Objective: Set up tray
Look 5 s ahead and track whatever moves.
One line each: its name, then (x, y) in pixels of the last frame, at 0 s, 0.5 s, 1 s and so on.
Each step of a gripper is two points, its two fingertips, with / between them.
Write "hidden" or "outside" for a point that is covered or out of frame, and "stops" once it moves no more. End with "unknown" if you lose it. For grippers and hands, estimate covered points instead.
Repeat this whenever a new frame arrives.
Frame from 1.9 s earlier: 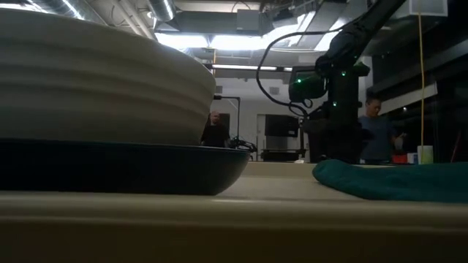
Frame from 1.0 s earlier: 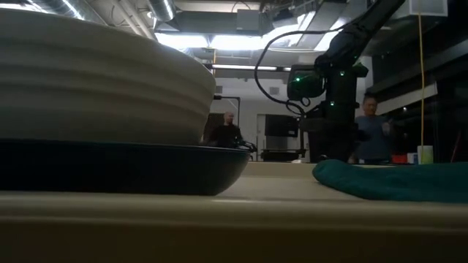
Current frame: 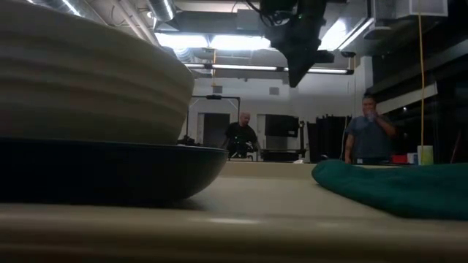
right gripper: (293, 88)/(291, 85) (274, 95)/(272, 91) (255, 102)/(253, 98) (245, 119)/(243, 115) (241, 142)/(239, 139) (238, 166)/(235, 163) (238, 171)/(236, 169) (238, 169)/(236, 167) (236, 166)/(234, 164) (235, 163)/(233, 161) (241, 158)/(238, 156)

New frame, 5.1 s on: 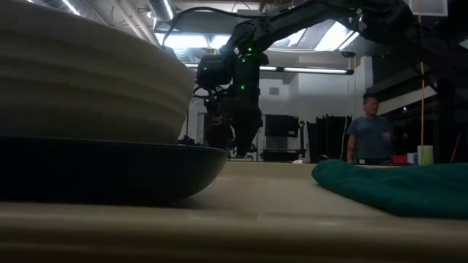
right gripper: (242, 157)/(239, 156) (238, 156)/(236, 154) (245, 168)/(244, 165) (249, 174)/(248, 170) (249, 173)/(248, 170) (249, 173)/(247, 170) (250, 173)/(249, 170) (251, 173)/(250, 170) (257, 172)/(255, 169) (266, 171)/(263, 169) (273, 170)/(271, 169)

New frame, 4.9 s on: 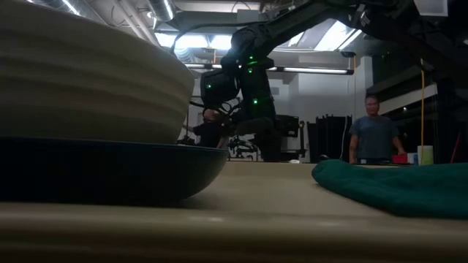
right gripper: (273, 170)/(271, 169) (273, 170)/(271, 169) (272, 168)/(269, 167) (272, 167)/(269, 166) (248, 156)/(246, 154) (242, 163)/(240, 160) (249, 171)/(247, 169) (249, 171)/(247, 169) (249, 171)/(247, 169) (247, 169)/(245, 167) (245, 166)/(242, 164)

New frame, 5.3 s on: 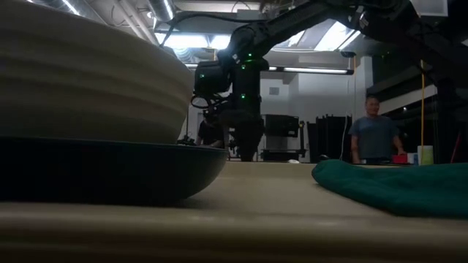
left gripper: outside outside outside outside outside outside outside outside (200, 74)/(197, 72) (220, 104)/(217, 102) (246, 131)/(243, 129)
right gripper: (247, 166)/(245, 164) (243, 165)/(241, 163) (243, 168)/(241, 166) (247, 170)/(245, 167) (254, 170)/(252, 168) (262, 170)/(259, 168) (272, 159)/(270, 157) (284, 141)/(281, 139) (296, 123)/(293, 121) (305, 107)/(301, 102) (327, 93)/(322, 87)

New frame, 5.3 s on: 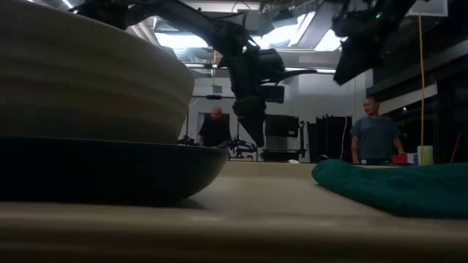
left gripper: (262, 147)/(259, 145) (272, 170)/(268, 169) (273, 172)/(269, 171) (273, 172)/(270, 171) (273, 172)/(270, 171) (273, 172)/(270, 171) (273, 171)/(270, 170) (275, 169)/(272, 167) (273, 170)/(270, 168) stops
right gripper: (339, 85)/(334, 79) (340, 68)/(334, 62) (338, 68)/(332, 62) (338, 68)/(332, 62) (338, 70)/(332, 64) (338, 78)/(333, 73) (340, 99)/(334, 94) (338, 111)/(332, 106) (337, 110)/(330, 105) stops

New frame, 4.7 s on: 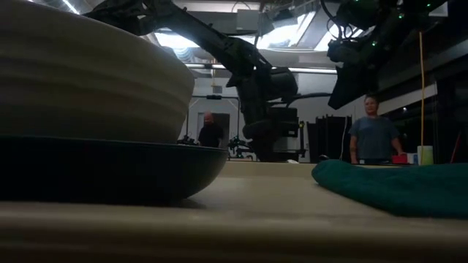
left gripper: (269, 171)/(266, 169) (269, 171)/(266, 169) (268, 171)/(265, 169) (268, 172)/(265, 170) (268, 172)/(265, 171) (268, 172)/(265, 171) (271, 173)/(268, 172) (265, 172)/(262, 170) (249, 166)/(245, 164) (232, 160)/(228, 158) (210, 160)/(206, 157)
right gripper: (335, 110)/(328, 104) (335, 110)/(328, 104) (336, 110)/(329, 104) (340, 126)/(336, 121) (350, 145)/(344, 141) (345, 149)/(340, 142) (340, 148)/(336, 142) (332, 148)/(328, 142) (318, 152)/(313, 145) (305, 156)/(299, 148) (295, 153)/(289, 144)

